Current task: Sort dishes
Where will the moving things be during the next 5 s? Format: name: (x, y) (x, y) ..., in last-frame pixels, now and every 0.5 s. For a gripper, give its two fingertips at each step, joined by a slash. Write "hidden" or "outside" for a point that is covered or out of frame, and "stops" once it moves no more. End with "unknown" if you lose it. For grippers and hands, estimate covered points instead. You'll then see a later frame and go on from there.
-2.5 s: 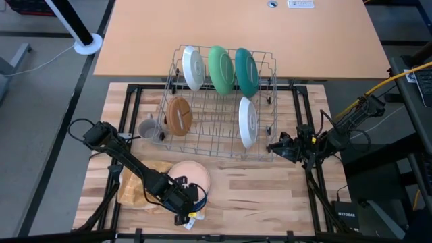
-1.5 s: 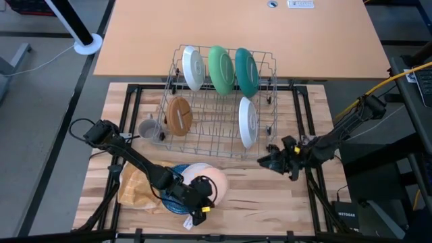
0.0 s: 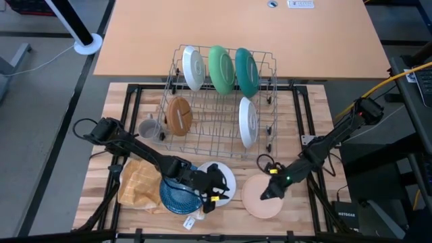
pink plate: (263, 196) (263, 196) (263, 196) (263, 196) (261, 201) (257, 209) (254, 212) (252, 215) (243, 210) (232, 203) (221, 196)
robot's left gripper: (229, 192)/(228, 199) (228, 194)/(227, 201) (228, 194)/(227, 202) (228, 194)/(227, 202) (229, 194)/(227, 202) (230, 204)/(227, 212) (231, 208)/(228, 216) (233, 209)/(229, 216) (235, 211)/(231, 217) (232, 216)/(231, 217) (221, 215)/(221, 216)
robot's right gripper: (260, 199)/(260, 197) (277, 196)/(280, 194) (279, 185)/(283, 184) (275, 186)/(278, 184) (273, 190)/(276, 189) (272, 205)/(272, 204) (268, 211)/(268, 211) (267, 211)/(267, 211) (257, 206)/(257, 206) stops

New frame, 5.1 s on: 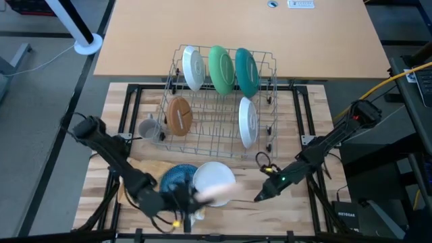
pink plate: (219, 194) (196, 128) (191, 112) (191, 113) (194, 113) (196, 114) (196, 114) (199, 119) (200, 119) stops
robot's left gripper: (217, 202)/(217, 204) (190, 129)/(191, 129) (196, 113)/(197, 113) (193, 107)/(194, 107) (198, 111)/(200, 111) (203, 114)/(204, 114) (202, 114)/(204, 114) (202, 118)/(207, 118) (201, 124)/(205, 125) (192, 119)/(196, 120) (194, 120)/(198, 122)
robot's right gripper: (254, 201)/(256, 201) (266, 172)/(263, 171) (286, 154)/(280, 153) (284, 155)/(279, 153) (281, 154)/(276, 152) stops

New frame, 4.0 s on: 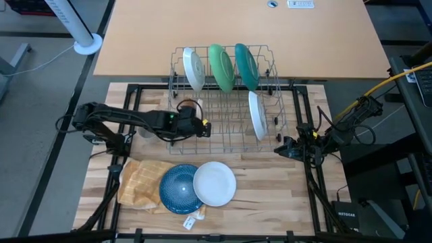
robot's left gripper: (201, 124)/(205, 125) (192, 119)/(196, 120) (194, 120)/(198, 122) (210, 160)/(213, 163) (210, 207)/(209, 213) (209, 205)/(208, 211) (208, 201)/(206, 210) (205, 196)/(198, 205) (207, 188)/(200, 196) (207, 188)/(201, 194) (206, 191)/(205, 192)
robot's right gripper: (279, 154)/(275, 151) (279, 154)/(275, 151) (279, 154)/(275, 151) (278, 154)/(274, 152) (274, 156)/(270, 155) (270, 160)/(267, 158) stops

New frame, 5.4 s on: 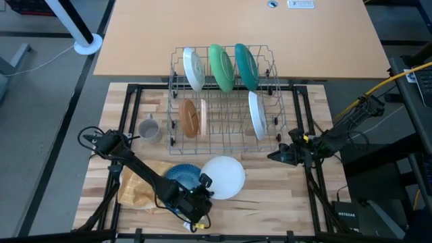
flat white plate: (223, 178) (233, 180) (228, 145) (223, 111) (223, 112) (222, 112) (221, 111) (221, 111) (219, 112) (216, 116) (215, 117)
robot's left gripper: (213, 194)/(213, 194) (232, 200)/(232, 200) (241, 156)/(241, 156) (234, 119)/(234, 119) (233, 115)/(234, 115) (232, 115)/(233, 115) (231, 111)/(231, 111) (230, 111)/(231, 111) (225, 114)/(225, 114) (214, 117)/(219, 118) (213, 115)/(218, 117)
robot's right gripper: (271, 158)/(268, 157) (290, 143)/(283, 141) (309, 126)/(301, 123) (319, 121)/(311, 117) (314, 125)/(306, 121) stops

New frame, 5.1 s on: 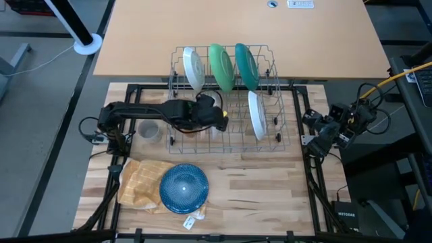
blue patterned plate: (184, 188) (184, 188) (184, 188) (184, 188) (184, 188) (184, 188) (184, 188) (184, 188) (184, 188) (185, 184) (187, 180)
robot's left gripper: (212, 113)/(218, 115) (209, 122)/(213, 126) (189, 187)/(190, 193) (176, 220)/(175, 227) (171, 211)/(170, 217) (177, 205)/(177, 211) (176, 208)/(176, 214) (176, 215)/(176, 221) (176, 206)/(176, 211) (181, 200)/(181, 205) (184, 201)/(184, 202)
robot's right gripper: (312, 126)/(305, 121) (305, 131)/(298, 128) (278, 159)/(272, 157) (243, 183)/(241, 183) (221, 197)/(223, 196) (215, 183)/(218, 183) (217, 177)/(220, 178) (217, 179)/(221, 179) (217, 179)/(221, 180) stops

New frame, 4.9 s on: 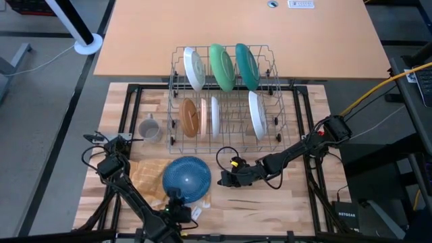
blue patterned plate: (187, 180) (190, 186) (193, 194) (194, 200) (198, 199) (204, 199) (207, 200) (208, 201) (210, 202) (208, 204) (206, 205)
robot's left gripper: (183, 201)/(183, 202) (188, 206)/(188, 206) (190, 211)/(190, 211) (190, 218)/(190, 218) (195, 213)/(195, 213) (202, 212)/(202, 212) (206, 209)/(206, 210) (207, 203)/(209, 211) (209, 206)/(209, 208) (205, 210)/(206, 211) (202, 210)/(203, 211)
robot's right gripper: (218, 182)/(222, 183) (211, 184)/(213, 182) (211, 195)/(211, 191) (213, 201)/(210, 195) (216, 201)/(212, 194) (218, 203)/(215, 197) (221, 207)/(220, 206) (216, 208)/(215, 207) (217, 206)/(215, 203) (218, 207)/(216, 202) (233, 178)/(231, 172)

